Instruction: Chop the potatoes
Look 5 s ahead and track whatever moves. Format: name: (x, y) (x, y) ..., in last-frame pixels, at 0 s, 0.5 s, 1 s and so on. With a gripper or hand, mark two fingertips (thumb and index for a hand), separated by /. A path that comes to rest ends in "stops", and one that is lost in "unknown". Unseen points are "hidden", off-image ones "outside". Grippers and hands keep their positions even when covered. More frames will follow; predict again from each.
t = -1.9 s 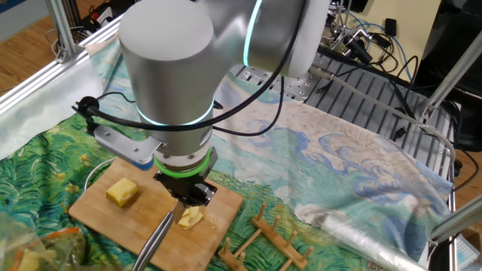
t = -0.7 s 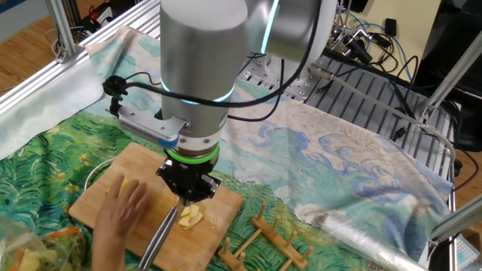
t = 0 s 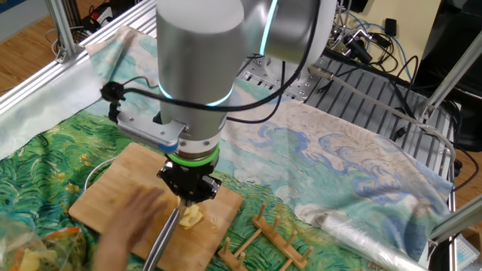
steel kitchen knife: (180, 209) (181, 210) (179, 221) (179, 229) (182, 232) (184, 235) stops
human hand: (136, 202)/(143, 187) (100, 251)/(110, 240) outside outside outside outside outside outside outside outside outside
gripper: (189, 203)/(189, 203) (191, 204)/(190, 204) (185, 217)/(184, 217) (188, 226)/(187, 226) (191, 234)/(190, 234) (192, 237)/(191, 237) (192, 240)/(192, 239) (192, 240)/(192, 239) (192, 240)/(192, 239) (195, 239)/(188, 235) (192, 235)/(190, 234)

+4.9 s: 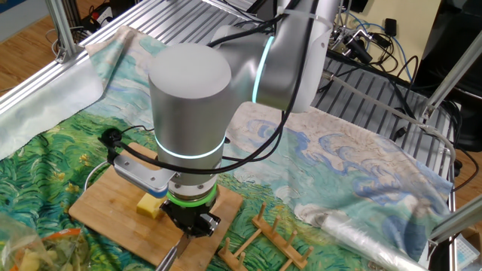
steel kitchen knife: (185, 236) (185, 236) (187, 237) (186, 237) (184, 237) (176, 235) (167, 234) (153, 232) (138, 227) (136, 222) (134, 216)
gripper: (192, 235)/(190, 234) (192, 234)/(191, 234) (195, 236)/(188, 231) (192, 234)/(191, 233) (192, 234)/(191, 234) (189, 229)/(188, 229) (172, 223)/(172, 223) (153, 220)/(153, 219) (144, 212)/(143, 212) (143, 210)/(143, 210) (141, 206)/(140, 206)

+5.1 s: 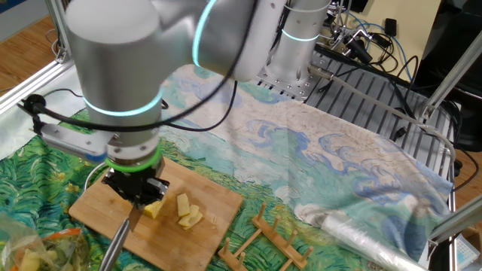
steel kitchen knife: (133, 215) (124, 209) (126, 211) (129, 213) (133, 215) (137, 216) (144, 218) (148, 218) (154, 216) (162, 211) (167, 207)
peeled potato chunk: (151, 203) (151, 203) (151, 203) (154, 204) (156, 204) (160, 205) (167, 208) (172, 209) stops
gripper: (140, 205)/(139, 205) (132, 202)/(131, 202) (132, 204)/(131, 203) (136, 210)/(136, 210) (141, 210)/(141, 209) (146, 211)/(146, 210) (155, 213)/(155, 212) (154, 209)/(154, 209) (162, 207)/(162, 207) (172, 203)/(172, 203) (176, 200)/(176, 199)

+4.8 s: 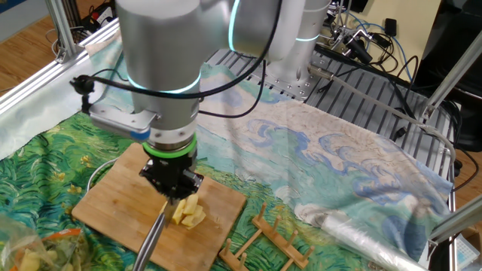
gripper: (175, 202)/(174, 202) (176, 198)/(176, 198) (181, 204)/(181, 204) (180, 214)/(180, 214) (180, 204)/(179, 204) (175, 200)/(174, 200) (174, 199)/(173, 199) (173, 201)/(172, 200) (176, 215)/(176, 215) stops

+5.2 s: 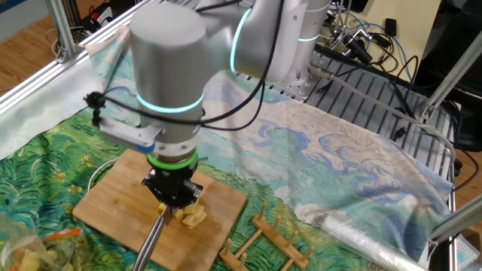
gripper: (175, 210)/(174, 209) (177, 218)/(176, 217) (176, 219)/(175, 218) (177, 220)/(177, 220) (179, 213)/(178, 213) (178, 216)/(178, 216) (178, 210)/(177, 210) (176, 214)/(176, 214) (174, 212)/(174, 212) (176, 213)/(176, 213) (179, 215)/(179, 215)

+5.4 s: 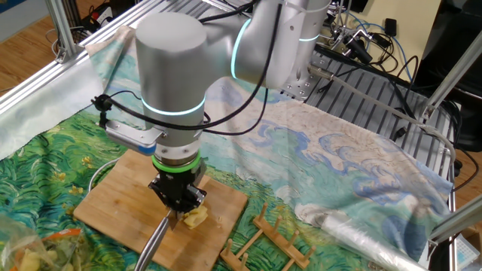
steel kitchen knife: (172, 212) (173, 212) (168, 209) (165, 204) (164, 202) (166, 201) (168, 199) (168, 202) (169, 208) stops
gripper: (181, 216)/(181, 216) (182, 215)/(181, 215) (177, 211)/(176, 210) (172, 205)/(171, 205) (173, 205)/(173, 205) (175, 205)/(174, 204) (175, 204)/(174, 204) (174, 207)/(174, 207) (175, 211)/(175, 211) stops

